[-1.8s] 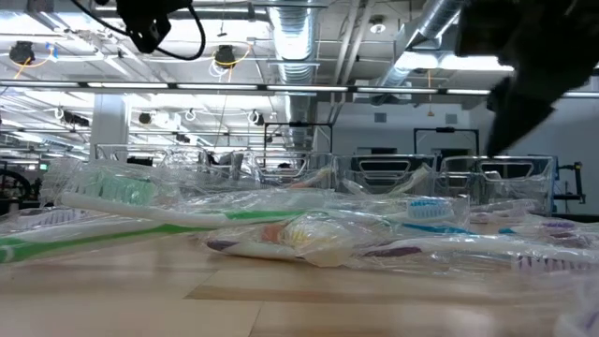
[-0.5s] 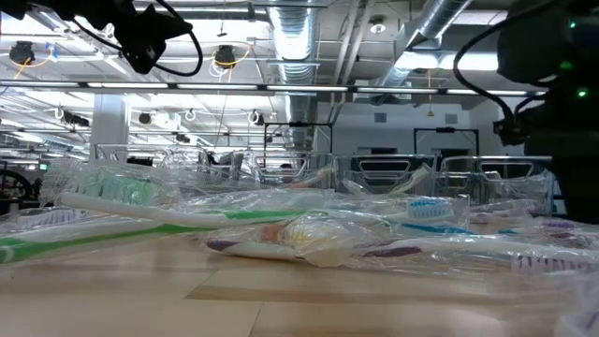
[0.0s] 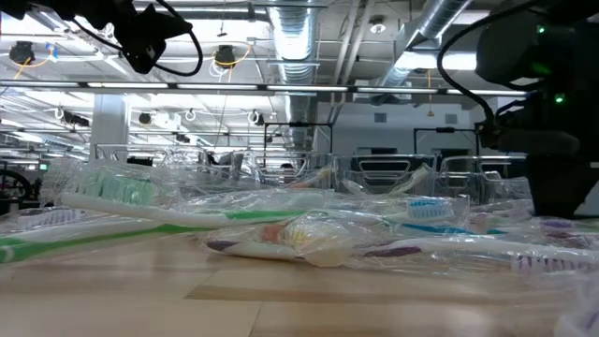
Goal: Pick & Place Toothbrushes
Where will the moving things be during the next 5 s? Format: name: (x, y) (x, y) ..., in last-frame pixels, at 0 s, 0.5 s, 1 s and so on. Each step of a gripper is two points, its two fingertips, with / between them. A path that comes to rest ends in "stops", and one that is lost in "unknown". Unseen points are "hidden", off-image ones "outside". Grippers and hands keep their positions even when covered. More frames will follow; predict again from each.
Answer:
wrapped green and white toothbrush: (541, 223) (541, 223) (537, 217) (524, 195) (496, 154) (454, 74) (463, 7) (435, 69) (407, 131) (394, 174) (401, 182)
robot's left gripper: (189, 27)/outside (192, 46)/(180, 18) (195, 50)/(183, 23) (195, 49)/(183, 22) (198, 41)/(184, 17) (202, 28)/(186, 6) stops
robot's right gripper: (542, 227)/(555, 225) (535, 243)/(548, 241) (521, 230)/(522, 229) (494, 199)/(495, 199) (459, 152)/(459, 152) (418, 68)/(418, 68) outside (382, 58)/(382, 58) (375, 143)/(376, 143) (380, 182)/(385, 183) (373, 164)/(384, 165)

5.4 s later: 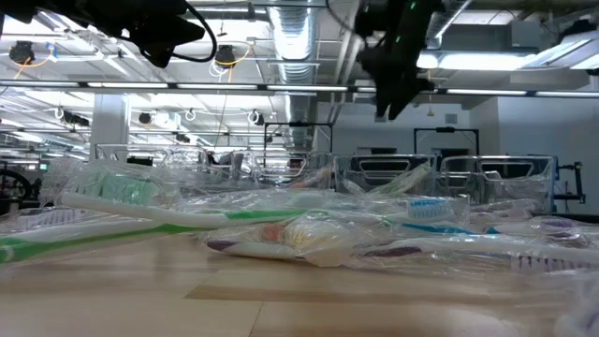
robot's left gripper: (201, 33)/(185, 12) (204, 54)/(187, 35) (216, 50)/(201, 31) (216, 48)/(200, 28) (218, 40)/(203, 19) (218, 39)/(203, 18) (218, 38)/(202, 17) (210, 26)/outside (216, 29)/(197, 4) (213, 48)/(194, 29) (200, 113)/(176, 107)
robot's right gripper: (380, 116)/(390, 120) (436, 47)/(440, 56) (433, 23)/(436, 32) (400, 1)/(405, 15) outside outside outside outside (478, 62)/(486, 64) (480, 99)/(488, 98) (463, 103)/(471, 103)

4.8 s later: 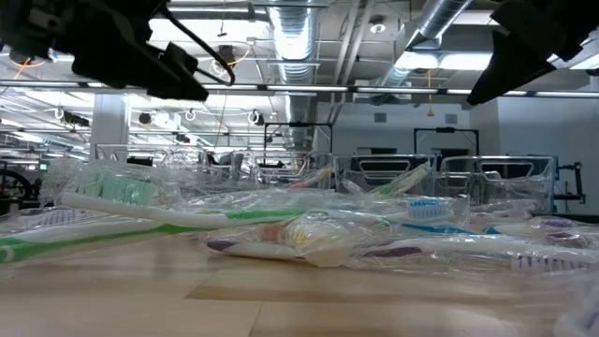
robot's left gripper: (204, 98)/(180, 90) (188, 120)/(160, 115) (172, 145)/(142, 143) (186, 142)/(163, 145) (206, 140)/(191, 144) (218, 126)/(203, 126) (253, 94)/(249, 85) (308, 130)/(307, 127) (305, 156)/(302, 156) (271, 189)/(262, 194) (237, 195)/(228, 198)
robot's right gripper: (468, 102)/(476, 100) (466, 106)/(470, 105) (451, 107)/(456, 109) (455, 107)/(461, 109) (468, 98)/(467, 101) (457, 84)/(457, 91) (443, 91)/(444, 95) (442, 97)/(444, 101) (446, 97)/(447, 100) stops

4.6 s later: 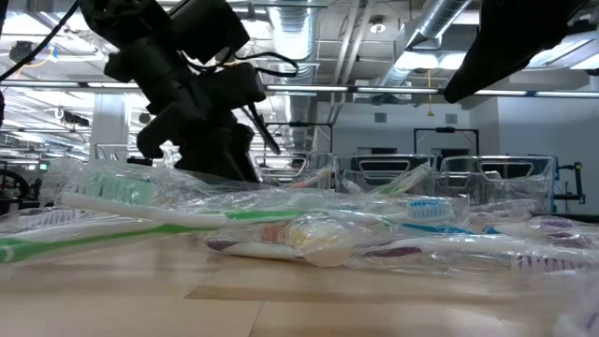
wrapped orange and white toothbrush: hidden hidden hidden hidden hidden hidden (207, 96) (237, 64) (270, 48) (281, 107) (284, 154)
robot's left gripper: (259, 194)/(250, 199) (231, 203)/(221, 207) (202, 223)/(190, 228) (184, 228)/(169, 233) (175, 231)/(174, 231) (203, 160)/(203, 160) (236, 83)/(236, 83) (273, 22)/(273, 22) (289, 9)/(290, 9) (297, 101)/(298, 101) (288, 134)/(292, 131)
robot's right gripper: (446, 96)/(447, 100) (448, 103)/(448, 106) (447, 103)/(447, 106) (447, 103)/(447, 106) (447, 103)/(447, 106) (443, 104)/(444, 107) (443, 104)/(444, 107) (443, 104)/(444, 107) (441, 104)/(443, 107) (430, 110)/(432, 112) (430, 110)/(432, 111)

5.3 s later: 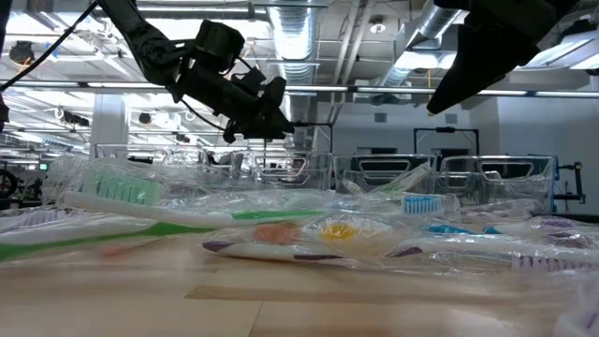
wrapped blue and white toothbrush: (522, 231) (522, 231) (522, 231) (522, 231) (522, 231) (522, 231) (522, 231) (522, 231) (519, 230) (514, 228) (504, 205)
robot's left gripper: (285, 135)/(293, 130) (296, 117)/(305, 107) (295, 54)/(294, 36) (289, 41)/(286, 19) outside outside outside outside outside outside outside
robot's right gripper: (429, 110)/(431, 111) (429, 110)/(430, 111) (428, 110)/(430, 111) (422, 112)/(425, 112) (457, 128)/(455, 131) (566, 137)/(552, 144) (568, 153)/(564, 147) (550, 206)/(543, 200) (531, 237)/(525, 232) (518, 242)/(515, 240) (506, 239)/(506, 238)

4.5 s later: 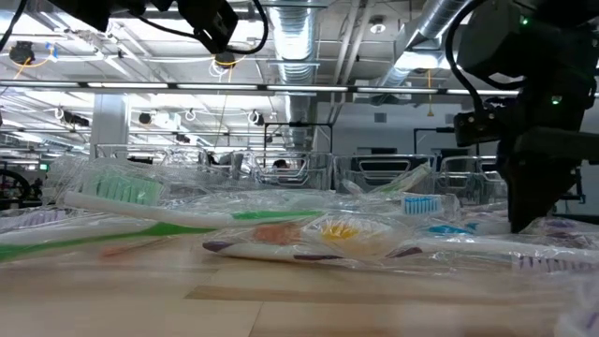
wrapped blue and white toothbrush: (514, 228) (504, 205) (494, 181) (468, 147) (418, 98) (368, 49) (358, 44) (358, 49) (340, 56) (262, 33) (216, 20)
robot's left gripper: outside outside outside (268, 32)/(260, 11) (310, 47)/(304, 31) (339, 23)/(338, 6) (350, 15)/(350, 4) (350, 20)/(350, 19) (342, 35)/(342, 35) outside outside
robot's right gripper: (518, 242)/(515, 240) (506, 239)/(506, 238) (467, 197)/(467, 197) (389, 96)/(388, 96) outside outside outside outside outside/(364, 16) outside/(432, 20) (472, 61)/(482, 70)

